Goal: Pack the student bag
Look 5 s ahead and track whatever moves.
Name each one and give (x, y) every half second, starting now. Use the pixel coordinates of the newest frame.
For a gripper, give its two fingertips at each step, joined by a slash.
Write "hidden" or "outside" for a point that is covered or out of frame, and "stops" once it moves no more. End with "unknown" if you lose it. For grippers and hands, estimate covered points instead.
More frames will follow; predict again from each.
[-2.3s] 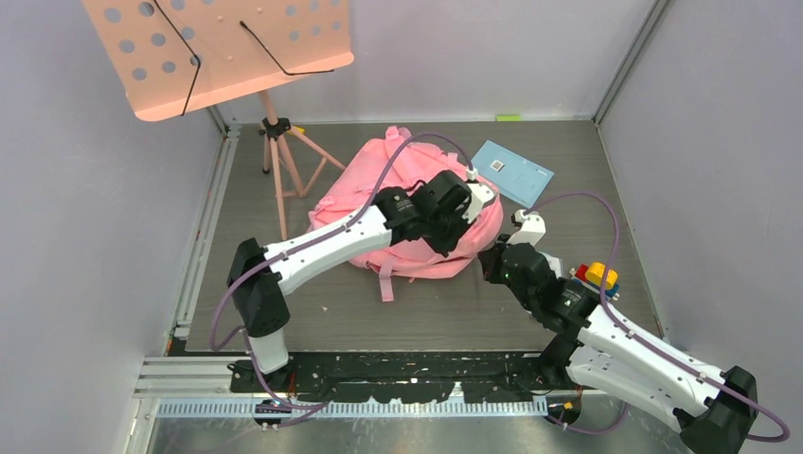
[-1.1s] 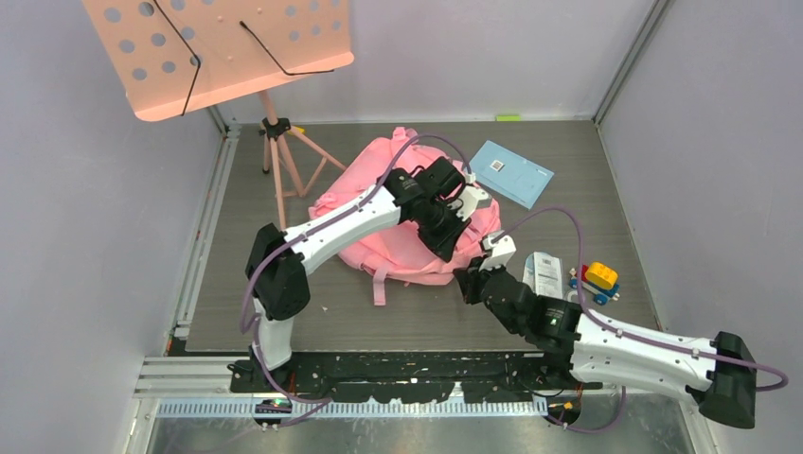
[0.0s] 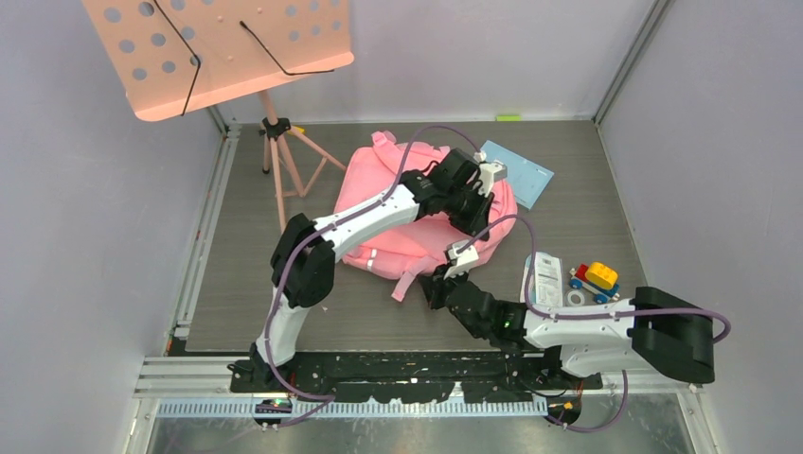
pink backpack: (422, 211) (423, 211) (420, 208) (412, 210) (408, 212) (411, 214) (412, 214) (414, 211) (465, 190) (465, 184) (430, 190)
robot's left gripper: (488, 237)/(489, 238) (489, 237)/(490, 237) (477, 221)/(478, 221) (459, 218)/(460, 218) (446, 225)/(448, 226) (400, 206)/(431, 221) (331, 218)/(368, 221) (322, 228)/(355, 228) (396, 230)/(424, 234) (417, 234)/(446, 239) (355, 247)/(390, 251)
robot's right gripper: (419, 275)/(419, 275) (411, 278)/(412, 278) (417, 278)/(445, 266) (484, 245)/(522, 247) (485, 203)/(514, 220) (477, 206)/(503, 227) (478, 221)/(504, 239) (477, 219)/(479, 220) (492, 145)/(499, 146) (427, 140)/(436, 137) (396, 157)/(405, 152)

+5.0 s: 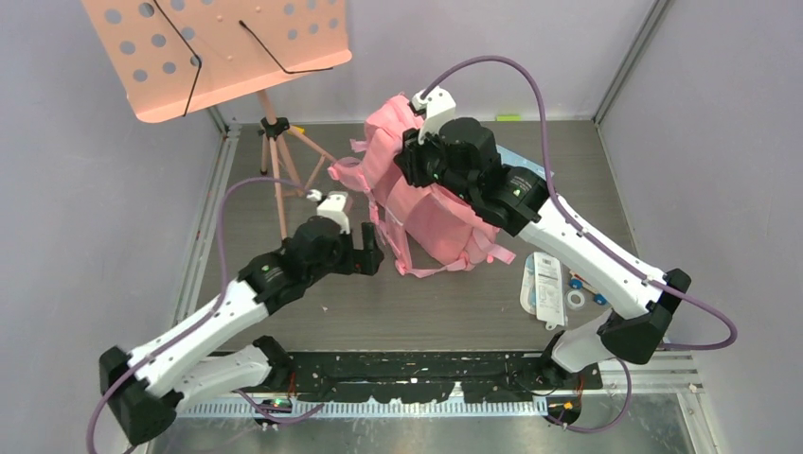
pink backpack: (427, 191) (398, 224) (394, 241) (412, 228) (414, 236) stops
robot's left gripper: (347, 249)/(383, 253) (249, 228)/(294, 221) (284, 240)/(328, 239) (304, 254)/(345, 252) (320, 251)/(359, 249) (327, 236)/(362, 234) (323, 227)/(357, 228) (335, 236)/(366, 236) (339, 240)/(365, 239) stops
robot's right gripper: (395, 159)/(404, 155) (351, 237)/(359, 231) (333, 285)/(339, 280) (355, 293)/(369, 281) (368, 304)/(391, 280) (447, 235)/(477, 233) (453, 225)/(480, 226) (452, 243)/(475, 245) (455, 253)/(473, 254) (466, 251)/(480, 252) (469, 252)/(481, 253)

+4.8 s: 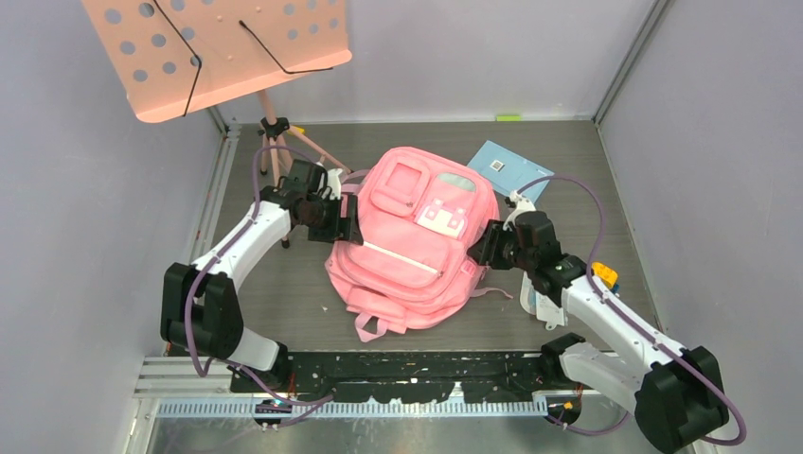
robot's right gripper: (469, 251)/(481, 252) (464, 258)/(475, 259) (461, 262)/(466, 262) (470, 260)/(471, 260) (473, 255)/(474, 255) (467, 267)/(468, 266) (448, 299)/(449, 299) (429, 310)/(430, 310) (393, 313)/(394, 313) (359, 301)/(360, 301) (339, 283)/(339, 283)

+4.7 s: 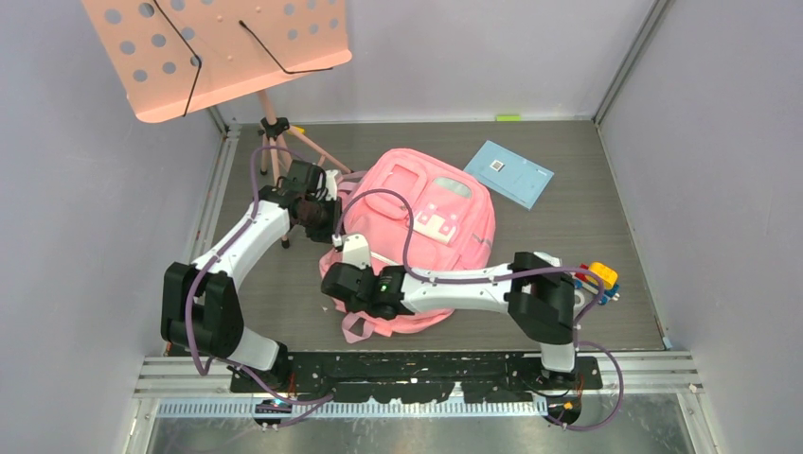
light blue notebook: (509, 173) (509, 173) (509, 173) (509, 173) (509, 173) (509, 173) (510, 173) (510, 174) (510, 175) (517, 191) (525, 205)
robot's left gripper: (342, 243)/(347, 243) (341, 240)/(346, 240) (326, 239)/(354, 239) (319, 227)/(356, 238) (352, 214)/(387, 229) (360, 221)/(392, 238) (361, 228)/(392, 244) (361, 230)/(392, 246) (361, 230)/(392, 246) (367, 230)/(397, 245) (441, 185)/(472, 198)
robot's right gripper: (351, 296)/(351, 296) (337, 281)/(338, 281) (320, 280)/(345, 266) (394, 233)/(428, 226) (483, 181)/(518, 189) (515, 163)/(544, 168) (519, 165)/(538, 167) (518, 162)/(535, 163) (514, 162)/(536, 163) (524, 208)/(545, 215) (536, 203)/(565, 215)

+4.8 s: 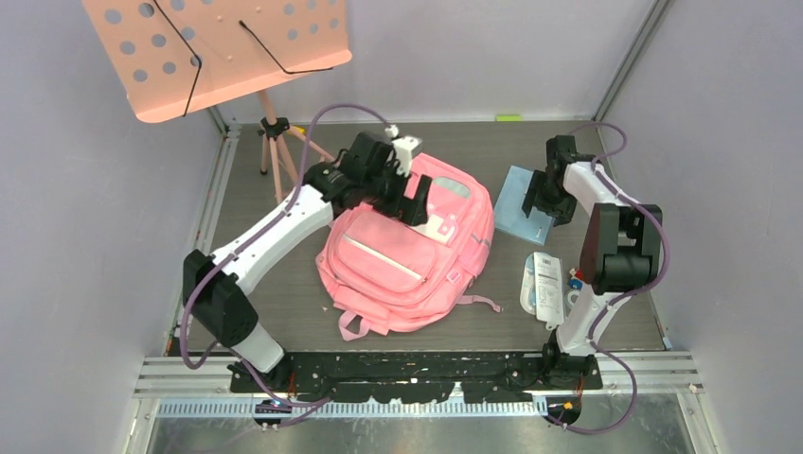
light blue notebook: (524, 204) (525, 205) (526, 206) (526, 206) (526, 206) (528, 208) (532, 212) (536, 216) (537, 219) (519, 231) (516, 226)
flat white stationery packet: (548, 290) (548, 290) (548, 290) (548, 290) (548, 290) (548, 290) (548, 290) (548, 290) (548, 290) (560, 279) (566, 275)
robot's left gripper: (397, 206)/(428, 221) (488, 182)/(517, 190) (502, 183)/(530, 191) (495, 189)/(524, 193) (496, 201)/(524, 200) (500, 208)/(527, 207) (508, 217)/(535, 214) (514, 216)/(541, 214) (522, 213)/(550, 212) (530, 231)/(558, 236) (489, 250)/(519, 254)
robot's right gripper: (529, 216)/(555, 224) (548, 202)/(574, 218) (549, 204)/(569, 221) (540, 211)/(558, 229) (536, 213)/(553, 231) (536, 213)/(552, 232) (545, 219)/(561, 236) (548, 219)/(563, 237) (547, 213)/(562, 231) (519, 211)/(532, 226) (514, 211)/(535, 228)

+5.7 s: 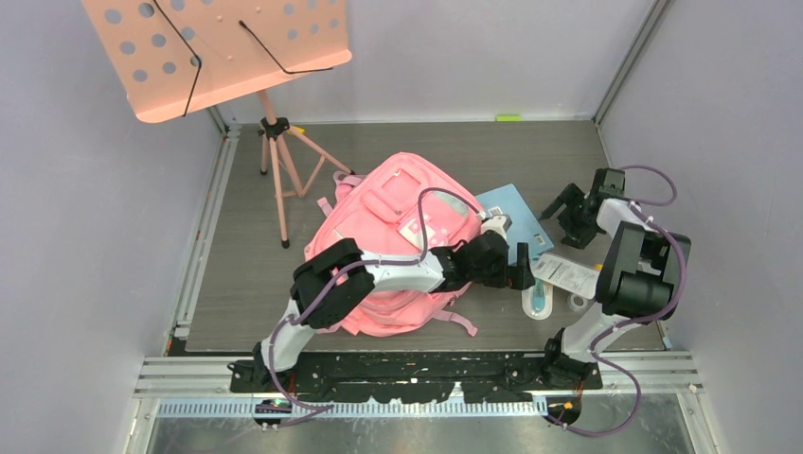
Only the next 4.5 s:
pink backpack: (397, 245) (395, 244) (391, 242) (385, 239) (377, 237) (370, 233) (364, 231) stops
light blue notebook: (514, 225) (512, 223) (505, 220) (504, 217) (502, 215) (500, 213) (497, 211) (494, 210) (496, 210) (484, 215)
robot's left gripper: (501, 277)/(534, 281) (498, 271)/(531, 274) (497, 259)/(529, 263) (486, 252)/(519, 259) (470, 244)/(504, 249) (459, 222)/(492, 226) (465, 222)/(497, 226) (467, 225)/(499, 227) (480, 219)/(513, 221) (462, 228)/(496, 230)
robot's right gripper: (539, 219)/(561, 239) (538, 215)/(550, 237) (528, 219)/(539, 239) (529, 224)/(545, 244) (527, 225)/(545, 244) (513, 221)/(529, 239) (506, 216)/(522, 235) (507, 214)/(520, 231) (507, 220)/(522, 236) (487, 224)/(504, 237)

